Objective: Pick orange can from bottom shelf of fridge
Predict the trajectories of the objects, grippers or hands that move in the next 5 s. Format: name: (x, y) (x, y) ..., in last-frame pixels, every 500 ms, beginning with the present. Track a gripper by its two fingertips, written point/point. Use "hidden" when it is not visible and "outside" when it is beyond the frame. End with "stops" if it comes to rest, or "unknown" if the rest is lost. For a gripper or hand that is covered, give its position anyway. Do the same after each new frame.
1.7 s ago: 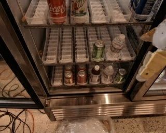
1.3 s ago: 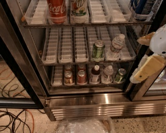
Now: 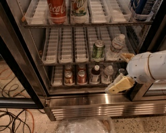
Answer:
robot gripper: (106, 91)/(120, 55) (105, 91)/(120, 55) (101, 93)/(117, 58) (96, 96)/(114, 62) (92, 99)/(111, 67) (89, 100)/(108, 70) (86, 101)/(106, 72) (84, 101)/(104, 74) (81, 102)/(102, 78) (77, 104)/(99, 81) (75, 104)/(97, 82)

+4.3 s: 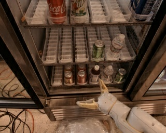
robot gripper: (78, 103)/(100, 79) (75, 104)/(97, 82) (74, 104)/(96, 82) (68, 105)/(92, 84) (61, 105)/(88, 85) (59, 106)/(86, 90) (58, 107)/(85, 93) (57, 105)/(84, 93) (57, 102)/(84, 92) (56, 99)/(84, 90) (56, 98)/(83, 89)

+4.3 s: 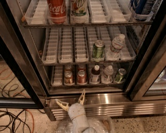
robot gripper: (56, 100)/(84, 90) (56, 98)/(83, 89) (55, 97)/(82, 88) (55, 95)/(82, 86) (55, 92)/(82, 85) (57, 90)/(80, 83) (62, 86)/(74, 83) (64, 85)/(72, 83) (61, 86)/(75, 82) (61, 86)/(76, 81) (61, 85)/(75, 80)

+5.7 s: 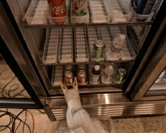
robot gripper: (61, 82)/(75, 77) (61, 80)/(75, 75) (61, 78)/(75, 74) (61, 76)/(75, 73) (62, 75)/(74, 73) (63, 75)/(73, 73) (63, 76)/(73, 73) (62, 76)/(73, 73) (62, 76)/(72, 73) (61, 75)/(72, 72) (60, 76)/(71, 72)

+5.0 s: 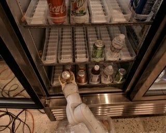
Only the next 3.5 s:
orange can: (67, 77) (65, 76) (64, 75) (65, 81) (66, 85) (63, 88) (61, 92) (57, 99)
robot gripper: (60, 76)/(71, 72) (58, 75)/(70, 70) (56, 74)/(68, 68) (58, 83)/(69, 73) (59, 88)/(70, 77) (56, 92)/(67, 80) (54, 96)/(65, 84) (50, 103)/(59, 90)

